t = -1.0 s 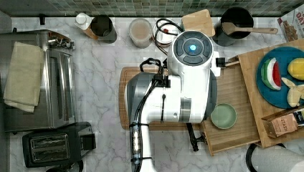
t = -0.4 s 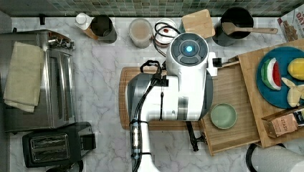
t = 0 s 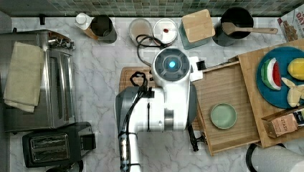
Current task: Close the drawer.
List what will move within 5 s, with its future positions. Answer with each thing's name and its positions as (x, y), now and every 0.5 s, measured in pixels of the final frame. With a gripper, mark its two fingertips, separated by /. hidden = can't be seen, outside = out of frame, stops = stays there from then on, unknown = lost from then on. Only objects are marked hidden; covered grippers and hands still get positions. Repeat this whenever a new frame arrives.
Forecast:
wooden drawer with black handle: (224, 107) (224, 107) (224, 107) (224, 107) (224, 107) (224, 107) (229, 105) (241, 102) (266, 96) (272, 94) (272, 94)
small green bowl: (223, 116) (223, 116) (223, 116) (223, 116) (223, 116) (224, 116) (229, 115) (237, 113) hidden hidden hidden
gripper: (170, 83)/(166, 81) (155, 91)/(151, 91) (157, 97)/(153, 98) (164, 108)/(160, 109) (171, 114)/(167, 116) (183, 116)/(180, 117) (185, 114)/(182, 115) (200, 108)/(197, 109) (227, 101)/(224, 101) (234, 98)/(230, 99) (234, 98)/(230, 99)

